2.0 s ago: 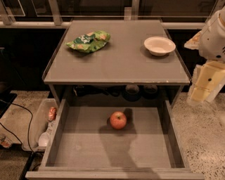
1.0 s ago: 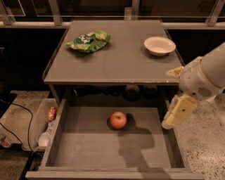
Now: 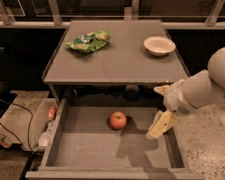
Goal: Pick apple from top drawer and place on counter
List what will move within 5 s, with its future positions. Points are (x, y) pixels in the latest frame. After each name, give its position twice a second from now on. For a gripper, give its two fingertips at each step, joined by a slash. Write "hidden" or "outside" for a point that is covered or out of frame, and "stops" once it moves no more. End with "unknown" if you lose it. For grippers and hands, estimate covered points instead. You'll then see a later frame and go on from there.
robot gripper: (148, 137)/(154, 89) (138, 138)/(148, 95) (130, 138)/(142, 99) (123, 139)/(137, 103) (116, 140)/(131, 106) (112, 136)/(128, 104) (107, 134)/(124, 105) (108, 128)/(120, 110) (109, 126)/(118, 111) (110, 126)/(119, 111) (112, 124)/(121, 108)

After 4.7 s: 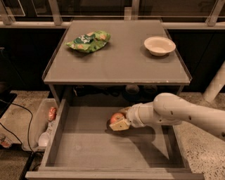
red apple: (118, 121) (122, 117) (127, 108) (130, 88) (131, 65) (130, 63) (128, 53) (125, 47) (123, 47) (122, 51) (120, 54)
robot gripper: (110, 126)/(119, 111) (114, 123)/(121, 106) (118, 115)/(125, 96) (121, 94)/(129, 76) (121, 69)/(132, 52) (119, 66)/(131, 50) (116, 56)/(129, 41) (114, 49)/(127, 36) (113, 48)/(126, 36) (111, 51)/(124, 40) (110, 55)/(122, 45)

